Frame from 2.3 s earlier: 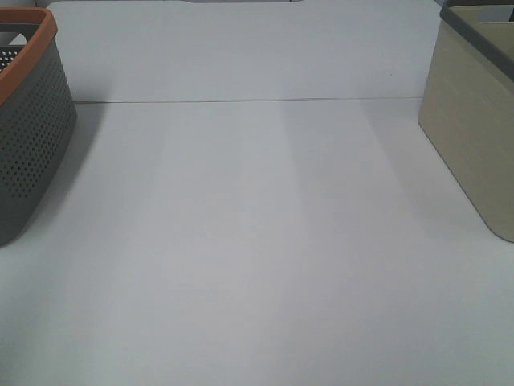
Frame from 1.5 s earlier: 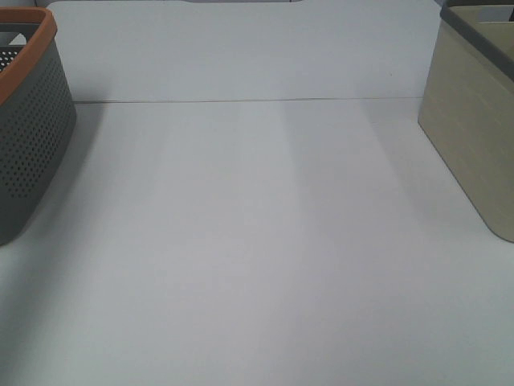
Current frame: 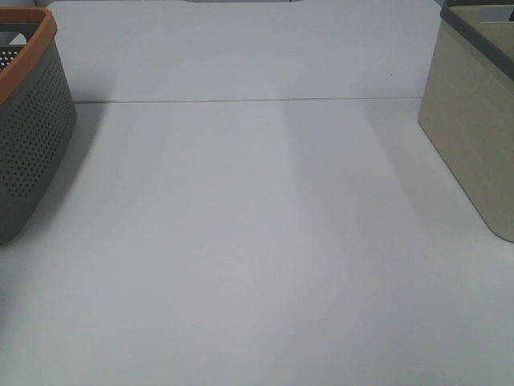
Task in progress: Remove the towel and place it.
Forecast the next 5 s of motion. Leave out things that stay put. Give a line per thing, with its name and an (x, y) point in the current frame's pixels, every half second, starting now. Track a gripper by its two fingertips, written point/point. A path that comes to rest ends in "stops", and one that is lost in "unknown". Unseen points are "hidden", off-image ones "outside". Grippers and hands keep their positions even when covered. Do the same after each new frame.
dark navy towel: hidden hidden hidden hidden hidden hidden (2, 62) hidden (66, 66) (211, 90) (248, 99)
right gripper: outside outside outside outside outside outside outside outside outside (485, 140)/(487, 129) (452, 126)/(454, 115)

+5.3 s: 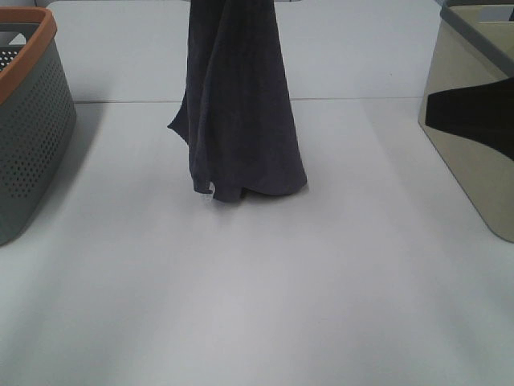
dark navy towel: (239, 100) (243, 99) (246, 98) (246, 95) (245, 95) (246, 96) (244, 102) (235, 116) (260, 117) (262, 104) (241, 117)
right gripper: (426, 115)/(427, 105) (380, 123)/(382, 113) (329, 145)/(331, 136) (256, 153)/(263, 145) (242, 160)/(258, 151) (247, 171)/(258, 162) (275, 168)/(278, 160) (348, 135)/(346, 125) (388, 113)/(385, 103) (384, 49)/(380, 39) (366, 58)/(362, 48)

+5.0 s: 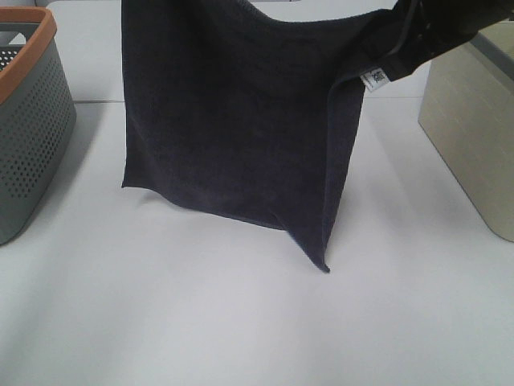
dark navy towel: (241, 117) (234, 78) (245, 85) (245, 158) (235, 183) (226, 207) (225, 220) stops
left gripper: outside outside outside (156, 141)/(165, 143) (114, 211)/(123, 213) (89, 236)/(108, 251) (91, 193)/(133, 218) (99, 154)/(153, 179) outside outside outside
right gripper: (366, 58)/(362, 48) (326, 18)/(325, 15) (317, 66)/(323, 69) (329, 200)/(337, 203) (334, 228)/(343, 231) (325, 237)/(347, 236) (315, 203)/(355, 202) (311, 162)/(357, 166) outside outside outside

